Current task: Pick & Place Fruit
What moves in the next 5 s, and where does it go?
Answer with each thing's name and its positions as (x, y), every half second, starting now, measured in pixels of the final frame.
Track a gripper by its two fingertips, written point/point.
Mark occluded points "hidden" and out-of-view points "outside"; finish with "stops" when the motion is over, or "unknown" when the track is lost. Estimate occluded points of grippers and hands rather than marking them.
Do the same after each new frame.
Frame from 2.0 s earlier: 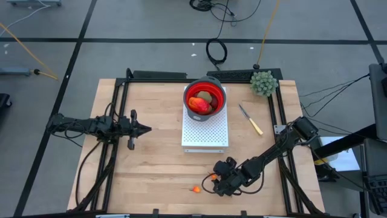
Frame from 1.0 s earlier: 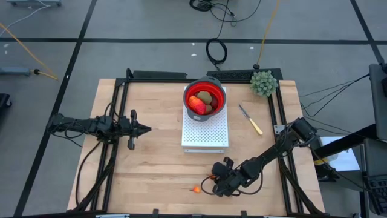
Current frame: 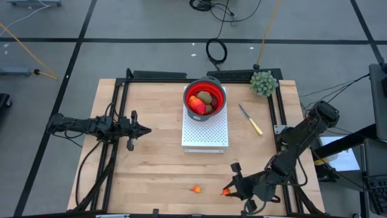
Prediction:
small red-orange fruit: (226, 192) (228, 198) (227, 199) (241, 181) (248, 168) (241, 153) (234, 138) (227, 120) (219, 103) (216, 97) (216, 99)
robot's right gripper: (226, 195)/(225, 190) (230, 201)/(227, 196) (228, 203)/(226, 198) (243, 184)/(241, 179) (250, 172)/(247, 167) (246, 166)/(244, 161) (231, 139)/(233, 135) (218, 116)/(220, 113) (214, 101)/(216, 97) (215, 95)/(217, 91) (215, 101)/(216, 98)

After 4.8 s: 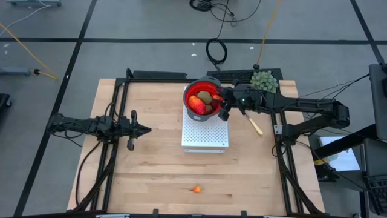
small red-orange fruit: (216, 97) (216, 102) (215, 104) stops
robot's left gripper: (152, 130)/(152, 131) (152, 130)/(152, 131) (152, 130)/(152, 131) (152, 130)/(152, 131) (152, 130)/(152, 131) (152, 130)/(152, 131) (151, 123)/(151, 124) (151, 123)/(151, 123) (156, 125)/(156, 126) (168, 141)/(168, 142) (177, 164)/(176, 165)
robot's right gripper: (214, 99)/(216, 95) (215, 104)/(216, 100) (212, 105)/(214, 100) (211, 105)/(214, 98) (214, 120)/(214, 118) (226, 130)/(226, 130) (238, 139)/(238, 139) (247, 139)/(247, 139) stops

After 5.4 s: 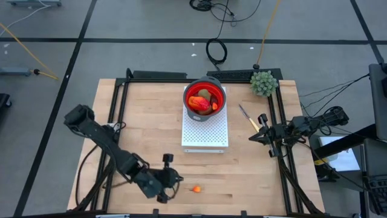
robot's left gripper: (184, 178)/(184, 179) (193, 192)/(193, 193) (196, 192)/(196, 193) (196, 193)/(196, 194) (196, 190)/(197, 198) (198, 186)/(198, 199) (197, 183)/(198, 195) (197, 186)/(198, 192) (194, 180)/(194, 184) (199, 190)/(197, 195) outside

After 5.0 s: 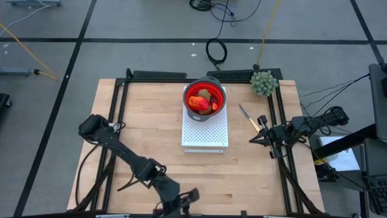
small yellow-orange fruit: hidden hidden (209, 203) (207, 184) (204, 149) (201, 112) (198, 85) (198, 83) (198, 85) (198, 86) (198, 88)
robot's left gripper: outside outside (212, 205)/(210, 211) (210, 190)/(210, 195) (209, 149)/(210, 153) (202, 108)/(204, 112) (198, 82)/(200, 86) (198, 81)/(200, 84) (199, 85)/(201, 88) (199, 88)/(201, 91) (199, 89)/(201, 92)

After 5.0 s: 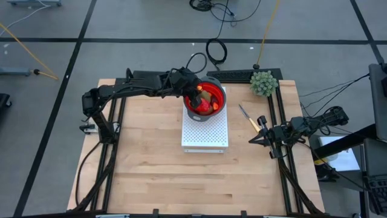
small yellow-orange fruit: (198, 88) (198, 93) (198, 97) stops
robot's left gripper: (199, 89)/(201, 92) (198, 86)/(202, 93) (191, 78)/(195, 83) (185, 91)/(186, 92) (187, 105)/(187, 105) (173, 116)/(174, 116) (166, 124)/(166, 124) (164, 126)/(164, 126) (161, 124)/(161, 124) (161, 121)/(161, 122) (161, 121)/(161, 121)
robot's right gripper: (249, 142)/(249, 142) (249, 142)/(249, 142) (249, 142)/(249, 142) (249, 142)/(249, 142) (249, 143)/(249, 143) (248, 140)/(248, 140) (246, 127)/(246, 126) (249, 115)/(249, 115) (247, 114)/(247, 114) (256, 126)/(256, 126) (261, 131)/(263, 128)

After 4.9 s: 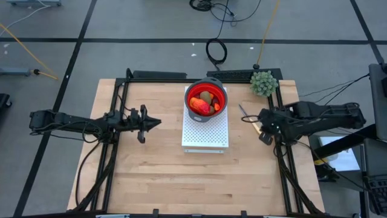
knife with cream handle: (251, 120) (251, 120) (251, 120) (251, 120) (251, 120) (251, 120) (251, 120) (252, 120) (252, 120) (248, 112) (242, 107)
robot's right gripper: (261, 131)/(262, 129) (259, 135)/(264, 127) (257, 134)/(263, 128) (254, 133)/(261, 129) (254, 131)/(262, 127) (255, 133)/(262, 131) (258, 133)/(262, 132) (257, 132)/(259, 132) (253, 132)/(255, 132) (247, 129)/(249, 129) (240, 124)/(242, 124)

